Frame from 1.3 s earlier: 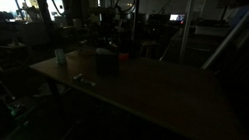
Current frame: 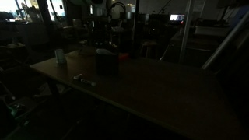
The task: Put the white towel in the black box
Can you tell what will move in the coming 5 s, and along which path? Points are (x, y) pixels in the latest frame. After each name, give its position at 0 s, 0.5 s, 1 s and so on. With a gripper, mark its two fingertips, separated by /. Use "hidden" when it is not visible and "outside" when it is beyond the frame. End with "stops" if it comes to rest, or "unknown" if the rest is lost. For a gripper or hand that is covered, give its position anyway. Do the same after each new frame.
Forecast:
robot gripper: (96, 53)/(108, 54) (98, 53)/(105, 54) (100, 53)/(104, 54) (102, 53)/(104, 53) (102, 53)/(104, 53) (103, 53)/(106, 53) (104, 56)/(106, 56) (104, 60)/(106, 60) (103, 62)/(106, 62) (103, 65)/(106, 65) (103, 59)/(105, 59)

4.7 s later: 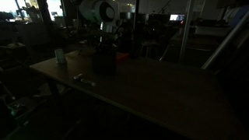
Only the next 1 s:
robot gripper: (103, 66)/(105, 66) (103, 52)/(105, 52) (102, 48)/(105, 48)

